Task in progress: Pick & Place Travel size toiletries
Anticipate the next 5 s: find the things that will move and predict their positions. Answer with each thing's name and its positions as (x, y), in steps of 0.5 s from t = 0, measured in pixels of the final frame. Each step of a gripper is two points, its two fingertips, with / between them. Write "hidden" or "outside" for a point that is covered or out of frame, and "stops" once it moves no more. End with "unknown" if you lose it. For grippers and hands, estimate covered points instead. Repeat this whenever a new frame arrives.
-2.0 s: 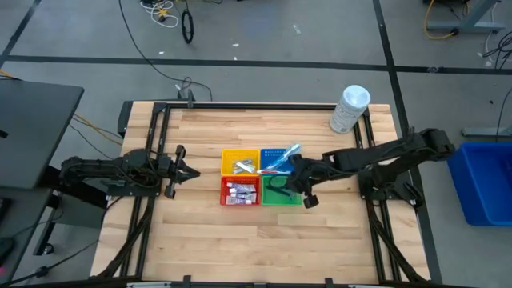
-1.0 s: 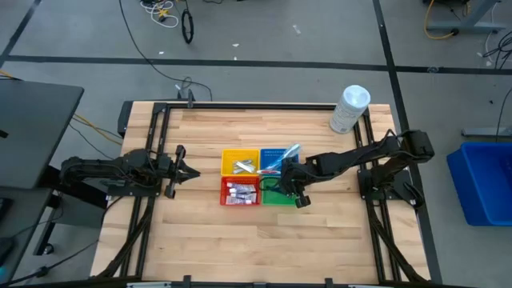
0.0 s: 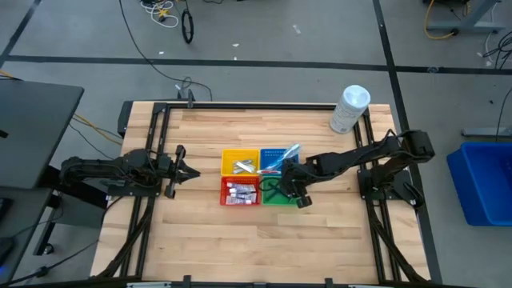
robot's right gripper: (286, 193)/(284, 184) (293, 189)/(290, 179) (302, 183)/(299, 175) (313, 185)/(310, 178) (321, 184)/(314, 178) (323, 184)/(314, 180) (320, 186)/(313, 184) (318, 183)/(309, 182) (316, 182)/(306, 181) stops

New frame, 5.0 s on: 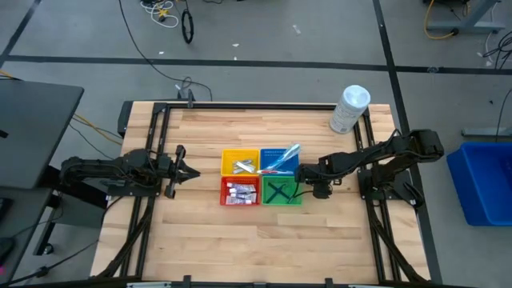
robot's right gripper: (313, 180)/(308, 180) (314, 180)/(310, 180) (317, 180)/(313, 179) (319, 179)/(315, 178) (317, 176)/(314, 176) (317, 174)/(314, 173) (315, 176)/(312, 174) (314, 175)/(311, 172) (313, 171)/(312, 167) stops

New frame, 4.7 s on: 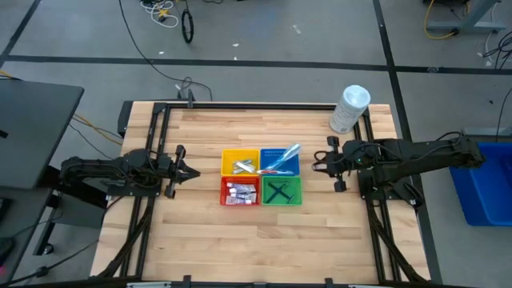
silver nail clipper: (322, 166) (314, 165) (298, 161) (285, 156) (272, 151) (261, 150) (256, 154) (253, 158) (249, 160) (244, 162) (243, 162)
robot's right gripper: (314, 170)/(313, 166) (307, 168)/(307, 164) (292, 165)/(291, 161) (274, 158)/(274, 154) (265, 149)/(266, 145) (254, 152)/(254, 149) (249, 155)/(250, 152) (247, 160)/(247, 157) (247, 162)/(247, 158) (247, 165)/(248, 155) (251, 161)/(252, 154)

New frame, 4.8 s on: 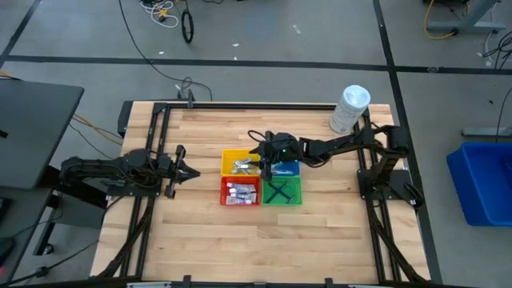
robot's right gripper: (248, 163)/(249, 154) (262, 152)/(262, 149) (289, 156)/(289, 153) (306, 164)/(306, 162) (310, 169)/(310, 167) (313, 170)/(313, 169) (317, 169)/(317, 167) (321, 166)/(321, 164) stops

